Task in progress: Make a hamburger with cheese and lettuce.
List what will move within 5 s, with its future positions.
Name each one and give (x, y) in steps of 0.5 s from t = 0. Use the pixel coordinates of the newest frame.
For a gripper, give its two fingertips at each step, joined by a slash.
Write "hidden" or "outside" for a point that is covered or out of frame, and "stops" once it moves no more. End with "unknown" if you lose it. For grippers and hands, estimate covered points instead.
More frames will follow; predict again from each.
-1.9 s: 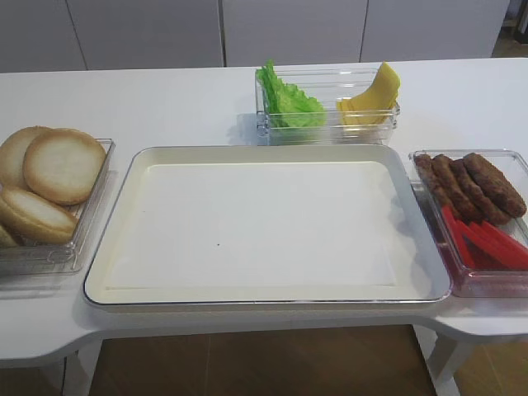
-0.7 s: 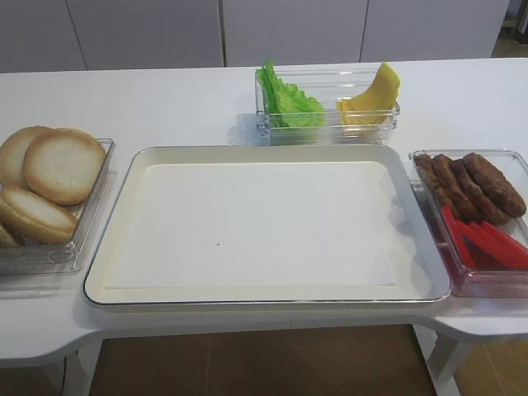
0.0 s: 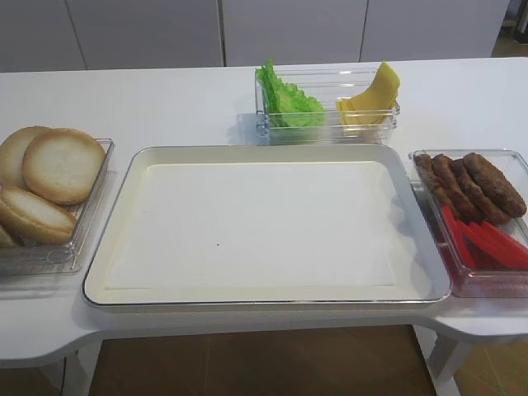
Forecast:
robot's left gripper: outside outside outside outside/(19, 116) (3, 126)/(27, 128) (4, 123)/(27, 125) (10, 122)/(31, 124) (15, 128)/(33, 132) (10, 132)/(29, 136) (15, 138)/(30, 141) (18, 141)/(28, 143)

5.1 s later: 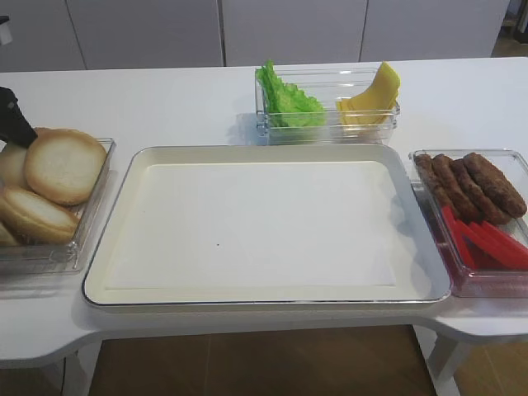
bottom bun half: (35, 163) (37, 162) (35, 151) (30, 128) (42, 102) (87, 85) (131, 69) (183, 81) (230, 129) (249, 160) (253, 179)
robot's left gripper: (19, 141)/(27, 143) (20, 141)/(27, 142) (16, 128)/(23, 130) (1, 103)/(8, 105) outside outside (66, 15)/(73, 16) (156, 42)/(162, 43) (214, 103)/(220, 103) (225, 140)/(231, 138) (228, 163)/(234, 161)

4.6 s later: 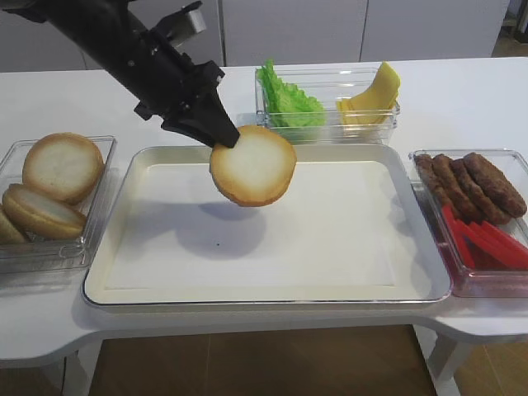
bottom bun half: (252, 166) (253, 183) (254, 199) (252, 205) (250, 210) stops
robot's left gripper: (226, 145)/(232, 143) (228, 168)/(235, 166) (229, 185)/(235, 183) (225, 188)/(238, 182) (220, 190)/(243, 180) (221, 185)/(244, 176) (217, 150)/(235, 145) (155, 116)/(187, 117) (65, 68)/(105, 76) outside/(26, 76) outside

